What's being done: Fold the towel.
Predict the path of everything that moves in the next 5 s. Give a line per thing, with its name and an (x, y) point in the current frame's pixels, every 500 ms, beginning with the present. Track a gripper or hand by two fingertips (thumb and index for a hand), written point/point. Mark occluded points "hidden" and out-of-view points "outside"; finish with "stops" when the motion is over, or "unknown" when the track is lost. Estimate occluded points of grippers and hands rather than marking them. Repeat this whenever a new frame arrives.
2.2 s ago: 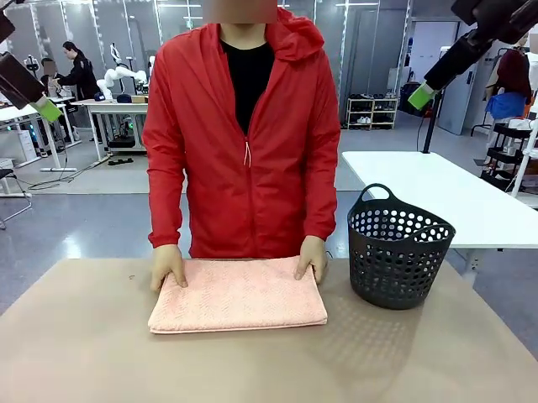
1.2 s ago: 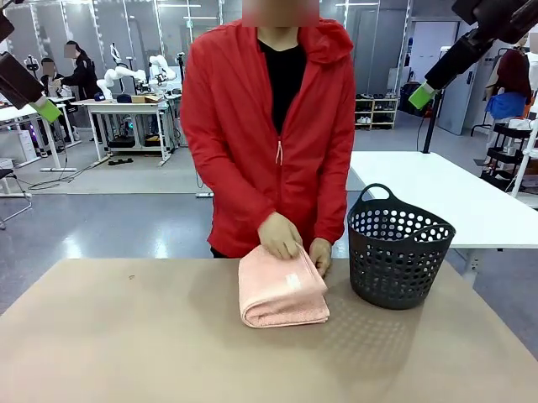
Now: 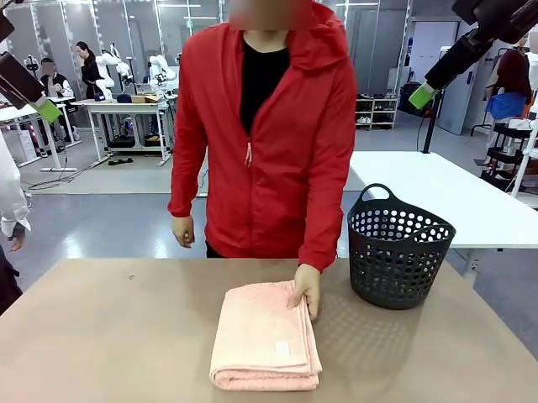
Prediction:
black perforated basket: (398, 250) (398, 250) (398, 250) (395, 249) (386, 208) (409, 166) (412, 158) (416, 159) stops
hand on the left: (192, 240)/(187, 247) (199, 253)/(194, 263) (200, 260)/(194, 271) (213, 261)/(205, 274) (262, 256)/(254, 263) (329, 242)/(319, 247) (348, 235)/(338, 240) (342, 237)/(331, 243) (346, 238)/(336, 244) (355, 241)/(346, 248) (361, 253)/(353, 259)
hand on the right: (289, 306)/(311, 317) (316, 270)/(327, 282) (349, 220)/(347, 234) (366, 190)/(356, 204) (368, 163)/(358, 173) (381, 144)/(376, 154) (386, 137)/(386, 150) (378, 140)/(383, 158) outside outside outside
robot's left gripper: (54, 117)/(28, 105) (54, 117)/(28, 105) (54, 117)/(28, 105) (55, 132)/(30, 121) (92, 215)/(70, 214) (152, 264)/(131, 273) (187, 293)/(169, 309) (214, 317)/(197, 338) (234, 320)/(219, 341) (243, 326)/(239, 332) (241, 329)/(240, 329)

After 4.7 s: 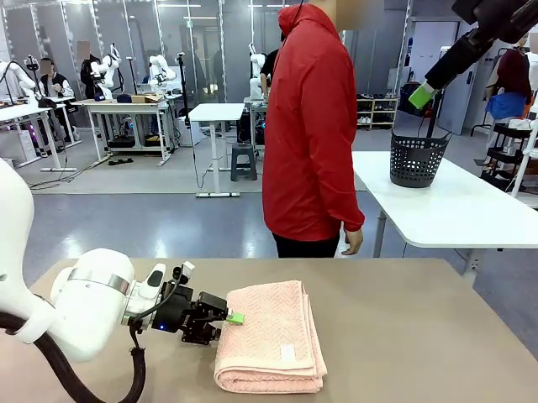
pink towel: (269, 338) (270, 338) (254, 337) (186, 334) (114, 333) (74, 332) (66, 333) (65, 334) (64, 336) (63, 340) (62, 341)
hand on the left: (359, 248)/(349, 254) (361, 250)/(353, 256) (357, 230)/(347, 236) (346, 221)/(336, 226) (345, 216)/(337, 221) (350, 217)/(341, 224) (351, 219)/(342, 226) (353, 218)/(343, 225) (354, 218)/(345, 224) stops
robot's left gripper: (242, 326)/(238, 332) (242, 327)/(239, 331) (235, 324)/(233, 327) (172, 316)/(171, 318) (85, 313)/(84, 316) (41, 314)/(39, 316) (43, 306)/(32, 317) (45, 304)/(31, 317) (41, 300)/(21, 313) (32, 298)/(8, 309) (34, 296)/(4, 305)

